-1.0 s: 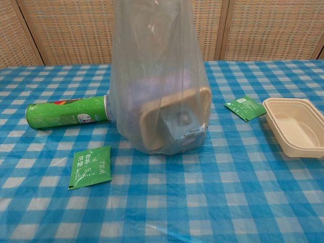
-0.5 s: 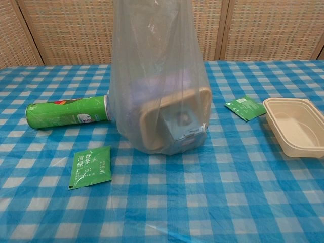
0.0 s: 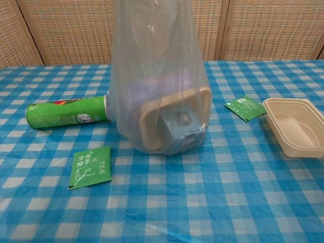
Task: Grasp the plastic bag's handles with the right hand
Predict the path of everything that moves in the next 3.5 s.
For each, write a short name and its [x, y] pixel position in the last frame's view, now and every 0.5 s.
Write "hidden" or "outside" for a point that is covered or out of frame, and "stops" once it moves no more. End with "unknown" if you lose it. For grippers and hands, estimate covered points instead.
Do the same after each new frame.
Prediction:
translucent plastic bag with items: [158, 77] [158, 77] [158, 77] [158, 77] [152, 75] [154, 76] [157, 77] [157, 79]

